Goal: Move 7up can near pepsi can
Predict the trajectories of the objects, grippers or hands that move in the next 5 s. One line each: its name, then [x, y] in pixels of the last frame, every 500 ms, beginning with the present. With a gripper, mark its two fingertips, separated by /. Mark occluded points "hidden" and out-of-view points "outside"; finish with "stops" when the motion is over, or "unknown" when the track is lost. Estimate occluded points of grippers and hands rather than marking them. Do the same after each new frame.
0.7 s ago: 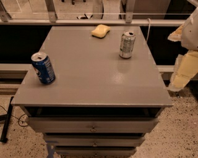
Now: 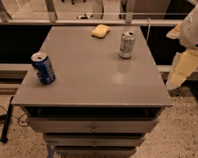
silver 7up can: [127, 45] [127, 45] [127, 45] [127, 45] [127, 45] [127, 45] [127, 44] [127, 41] [127, 38] [123, 38] [108, 40]
robot gripper: [170, 87]/[167, 35] [155, 79]/[158, 36] [141, 72]/[149, 37] [129, 64]/[141, 37] [124, 59]/[135, 35] [119, 53]/[128, 34] [119, 47]/[126, 33] [121, 42]/[126, 32] [120, 39]/[126, 29] [117, 39]/[123, 29] [102, 41]/[107, 30]

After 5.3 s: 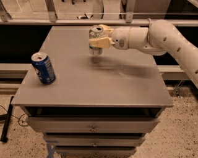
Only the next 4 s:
silver 7up can: [96, 41] [81, 45] [72, 50] [66, 54] [63, 57] [60, 59] stops
robot gripper: [90, 42]/[94, 31] [75, 47]/[79, 36] [66, 52]/[70, 41] [60, 57]/[64, 45] [57, 61]/[61, 46] [55, 66]/[59, 46] [65, 63]/[71, 40] [81, 57]/[89, 33] [97, 52]/[107, 25]

